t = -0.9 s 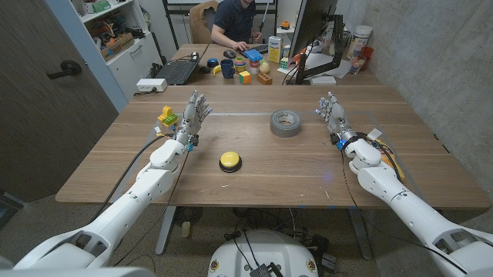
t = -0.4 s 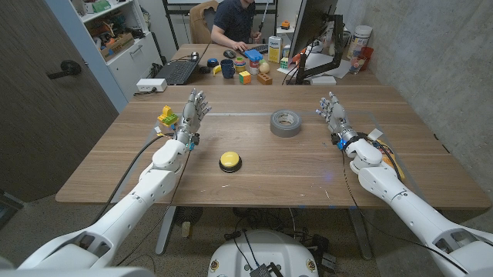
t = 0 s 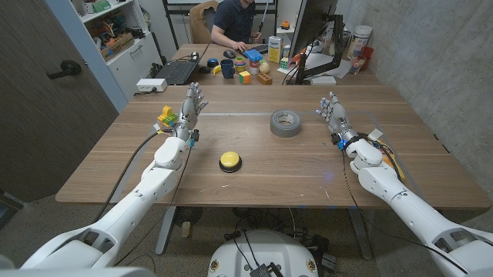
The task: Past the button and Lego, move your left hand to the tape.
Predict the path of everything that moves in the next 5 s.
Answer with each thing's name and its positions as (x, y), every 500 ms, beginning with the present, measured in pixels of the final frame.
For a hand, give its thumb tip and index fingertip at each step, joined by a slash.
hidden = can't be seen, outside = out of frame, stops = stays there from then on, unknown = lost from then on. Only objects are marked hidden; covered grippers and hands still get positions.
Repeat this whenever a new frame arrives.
left robot hand: (207, 102)/(193, 83) (209, 88)/(203, 67) (216, 65)/(215, 46) (233, 51)/(236, 33) (250, 47)/(254, 34) (261, 53)/(264, 39) (269, 65)/(271, 48) (278, 80)/(280, 61) (287, 95)/(288, 75) (290, 106)/(294, 88) (287, 113)/(296, 96)

